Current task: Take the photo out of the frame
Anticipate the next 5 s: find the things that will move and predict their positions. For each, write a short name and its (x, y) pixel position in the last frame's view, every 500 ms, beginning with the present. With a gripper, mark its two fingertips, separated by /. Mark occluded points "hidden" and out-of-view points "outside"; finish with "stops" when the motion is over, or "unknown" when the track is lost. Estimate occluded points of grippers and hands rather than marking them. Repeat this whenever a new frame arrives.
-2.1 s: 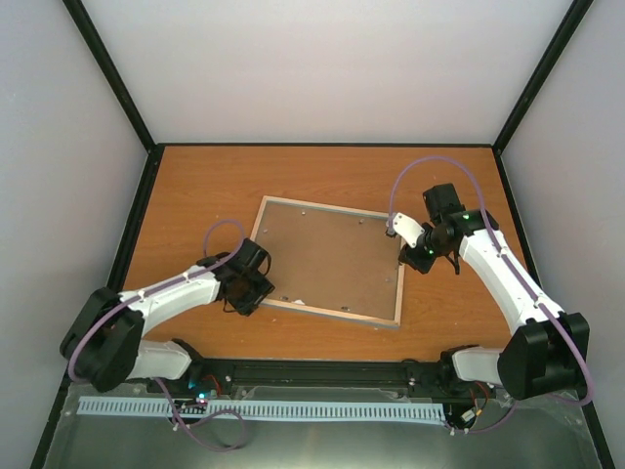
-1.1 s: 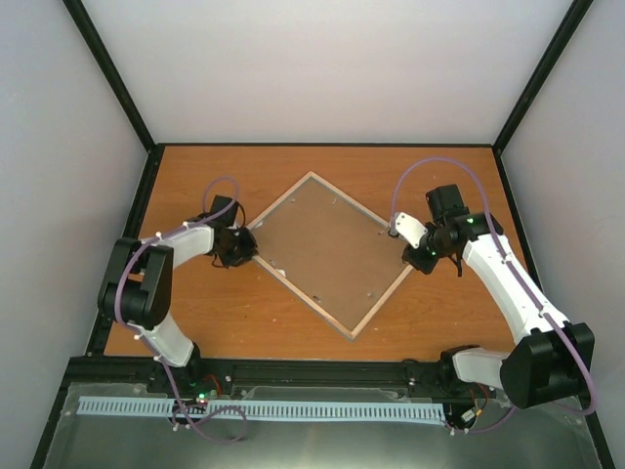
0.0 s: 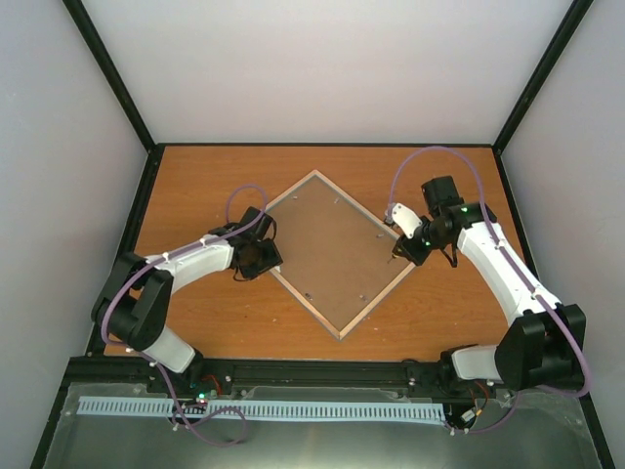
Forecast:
yellow screwdriver: (396, 255) (371, 261) (361, 263) (356, 262) (355, 262) (355, 260) (340, 253) (257, 270) (232, 296) stops
robot's left gripper: (263, 269)/(280, 260) (297, 230)/(311, 235) (334, 254)/(341, 270) (346, 255)/(351, 269) (353, 257)/(357, 273) (352, 261)/(355, 269) (338, 258)/(342, 263) (250, 278)/(256, 276) (230, 304)/(235, 300) (227, 306)/(238, 297) (224, 299)/(236, 290)
robot's right gripper: (396, 251)/(397, 249) (371, 257)/(372, 255) (356, 263)/(356, 261) (353, 262)/(353, 261) (352, 262)/(353, 261) (352, 261)/(352, 259) (361, 256)/(367, 245) (374, 262)/(385, 250) (369, 272)/(378, 259) (366, 275)/(375, 261) (361, 281)/(369, 269)

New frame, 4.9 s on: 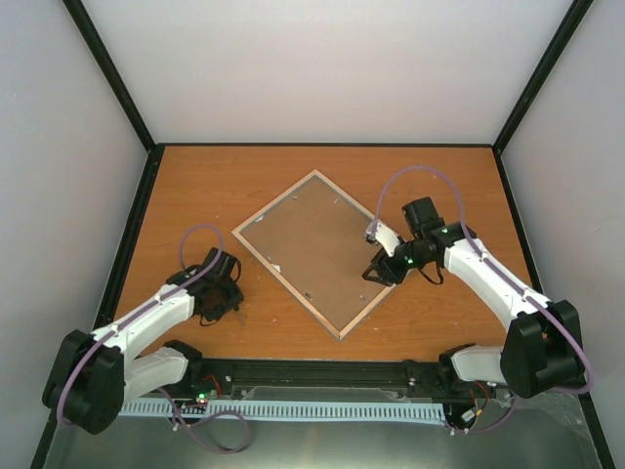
blue wooden picture frame: (327, 248) (327, 248) (327, 248) (327, 248) (336, 235) (340, 230) (340, 230) (343, 233) (339, 244) (339, 243) (341, 238)
brown backing board: (327, 248) (327, 248) (327, 248) (327, 248) (336, 235) (340, 230) (340, 230) (343, 232) (339, 243) (339, 242) (341, 237)
robot's left gripper: (225, 305)/(236, 296) (220, 244)/(242, 235) (210, 237)/(238, 226) (215, 235)/(241, 226) (228, 234)/(252, 228) (237, 236)/(259, 235) (251, 240)/(274, 245) (290, 257)/(307, 281) (314, 269)/(318, 291) (325, 270)/(325, 281) (332, 266)/(332, 275)
robot's right gripper: (364, 277)/(372, 264) (332, 319)/(337, 300) (316, 318)/(321, 304) (318, 318)/(322, 306) (351, 298)/(356, 285) (351, 294)/(357, 282) (353, 291)/(354, 290) (369, 286)/(369, 284) (372, 298)/(373, 295) (373, 297)/(373, 295) (368, 296)/(374, 275)

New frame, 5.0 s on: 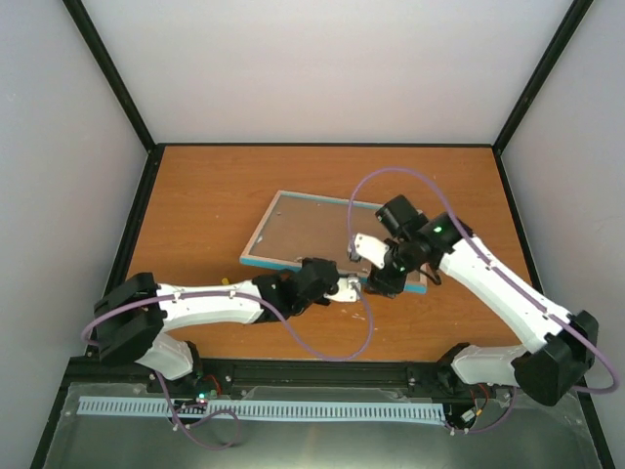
blue wooden picture frame: (341, 237) (358, 218) (374, 212) (347, 247) (337, 257) (331, 266) (329, 269) (327, 273) (323, 279) (329, 283) (338, 276)
hot-air balloon photo: hidden hidden (378, 213) (348, 247) (338, 256) (333, 265) (331, 269) (329, 274) (326, 283) (327, 283) (334, 278)
cream mat border: hidden hidden (377, 213) (348, 247) (338, 257) (333, 266) (331, 269) (329, 275) (326, 285) (327, 285) (334, 280)
brown backing board: (341, 236) (352, 220) hidden hidden hidden hidden hidden hidden hidden hidden hidden
robot's left gripper: (334, 263)/(334, 272) (359, 221)/(362, 231) (371, 194)/(378, 201) (330, 206)/(336, 205) (301, 223)/(306, 221) (288, 243)/(292, 240) (283, 249)/(287, 246) (265, 270)/(273, 264) (264, 274)/(276, 267) (261, 275)/(275, 267) (275, 260)/(285, 254)
robot's right gripper: (368, 291)/(375, 268) (417, 202)/(446, 175) (450, 154)/(493, 132) (442, 177)/(482, 158) (414, 233)/(440, 222) (391, 261)/(404, 260) (379, 263)/(392, 264) (372, 261)/(383, 261) (374, 261)/(381, 260) (376, 258)/(384, 258) (387, 253)/(393, 253)

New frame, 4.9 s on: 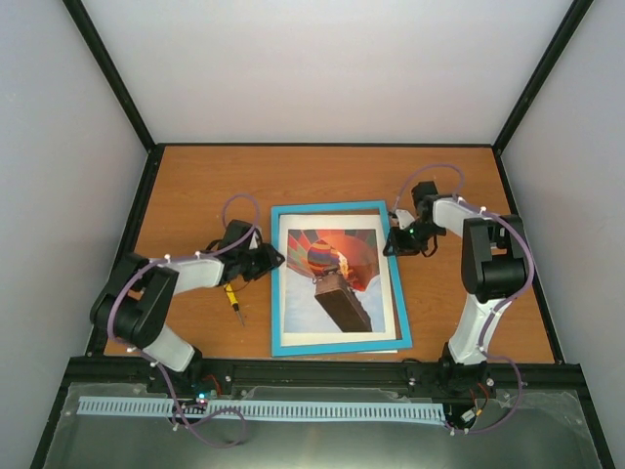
blue wooden picture frame: (338, 278) (339, 263) (341, 260) (341, 260) (343, 260) (355, 248) (400, 252) (420, 238) (434, 228) (442, 225) (444, 224)
robot's left gripper: (272, 265)/(283, 258) (280, 237)/(291, 231) (264, 232)/(278, 225) (271, 257)/(285, 253) (279, 259)/(286, 257) (287, 247)/(296, 245) (294, 246)/(308, 242) (290, 252)/(305, 249) (288, 255)/(303, 251) (288, 255)/(303, 251) (274, 255)/(292, 251)
robot's right gripper: (385, 254)/(391, 254) (389, 241)/(396, 242) (392, 245)/(406, 244) (392, 252)/(402, 250) (393, 250)/(399, 249) (406, 236)/(412, 235) (448, 237)/(453, 237) (472, 224)/(477, 224) (490, 215)/(495, 215) (492, 217)/(502, 217) (484, 217)/(501, 217)

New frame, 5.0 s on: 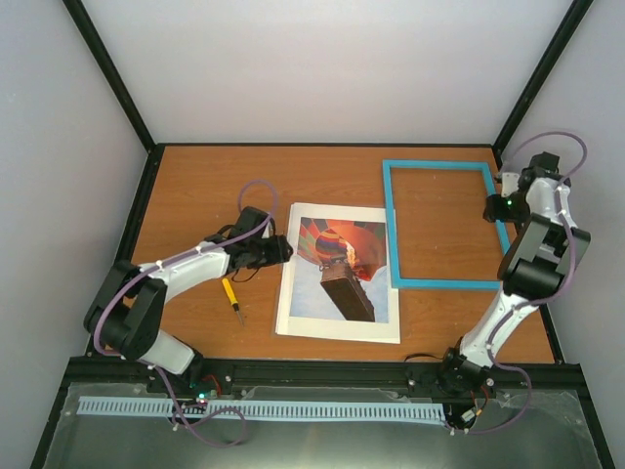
cream mat border: (341, 272) (341, 272) (341, 272) (343, 271) (345, 269) (346, 269) (346, 269) (346, 269) (347, 268) (351, 266) (363, 260)
robot's left gripper: (273, 255)/(292, 251) (280, 275)/(295, 274) (284, 302)/(298, 300) (289, 312)/(302, 310) (300, 300)/(312, 297) (308, 285)/(320, 280) (287, 300)/(301, 297) (284, 316)/(297, 312) (285, 320)/(298, 315) (292, 315)/(304, 310) (309, 298)/(318, 293)
robot's right gripper: (483, 217)/(501, 217) (379, 265)/(388, 257) (370, 289)/(377, 280) stops

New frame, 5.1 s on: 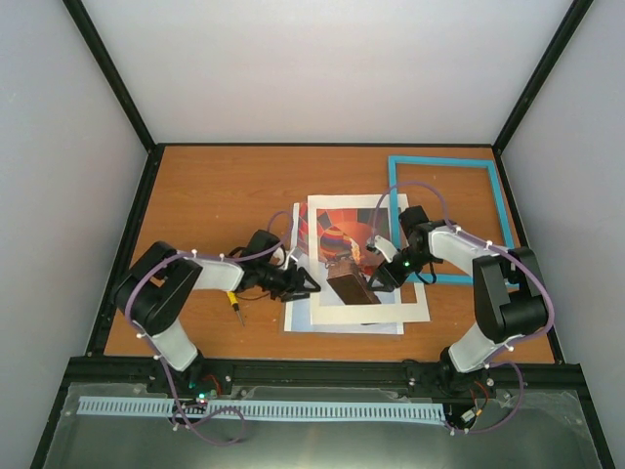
cream mat border: (364, 259) (364, 259) (367, 258) (371, 256) (374, 254) (375, 254) (375, 254) (375, 254) (383, 254) (393, 254) (403, 254)
robot's left gripper: (310, 295)/(320, 290) (315, 281)/(326, 275) (305, 276)/(320, 270) (323, 269)/(334, 263) (330, 255)/(340, 248) (286, 270)/(301, 266) (278, 286)/(291, 283) (301, 273)/(305, 272) (308, 284)/(311, 284) stops
robot's right gripper: (368, 288)/(376, 279) (368, 289)/(376, 280) (368, 291)/(376, 282) (368, 291)/(376, 282) (369, 290)/(377, 281) (352, 287)/(358, 272) (318, 262)/(325, 247) (322, 250)/(332, 235) (322, 251)/(334, 236) (322, 245)/(335, 229) (350, 238)/(365, 225)

